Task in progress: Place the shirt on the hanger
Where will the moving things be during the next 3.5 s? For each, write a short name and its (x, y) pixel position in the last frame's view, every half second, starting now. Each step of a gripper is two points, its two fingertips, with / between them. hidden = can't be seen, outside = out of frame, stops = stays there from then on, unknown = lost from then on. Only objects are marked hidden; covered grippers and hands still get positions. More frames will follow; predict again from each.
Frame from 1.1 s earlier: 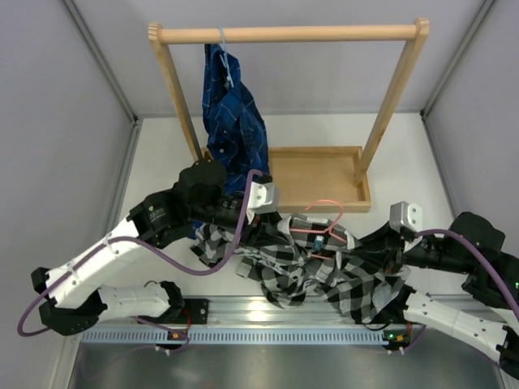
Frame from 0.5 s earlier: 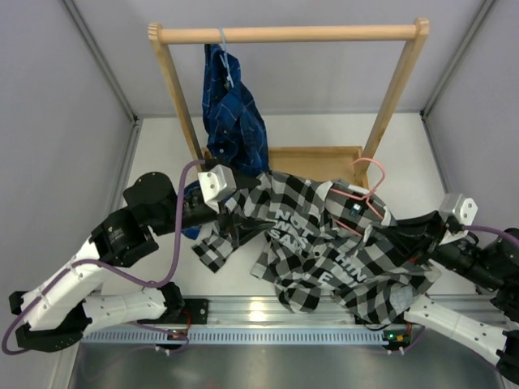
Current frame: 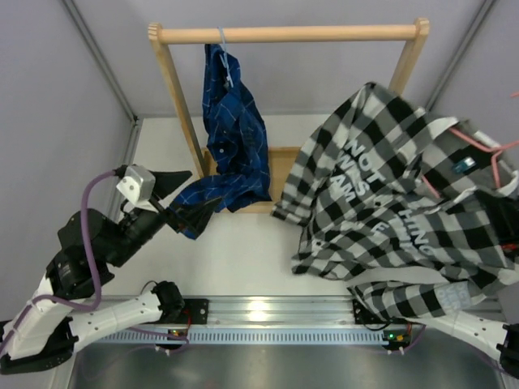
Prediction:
black and white checked shirt: (401, 203) (381, 162) (361, 164) (340, 166) (322, 174) (324, 148) (323, 154) (322, 158)
pink hanger: (474, 158) (392, 94) (375, 97) (360, 100) (332, 104) (344, 69) (337, 78) (334, 83)
left gripper: (191, 173)/(221, 199) (208, 202)/(230, 214) (200, 200)/(220, 208) (191, 198)/(211, 201) (183, 194)/(204, 196) (164, 180)/(180, 184) (155, 174)/(169, 180) (150, 181)/(165, 186)
right gripper: (477, 191)/(474, 198) (398, 137)/(396, 141) (382, 135)/(379, 139) (366, 133)/(362, 137) (337, 131)/(334, 135) (344, 92)/(341, 96) (335, 99)/(327, 106) (364, 139)/(364, 167)

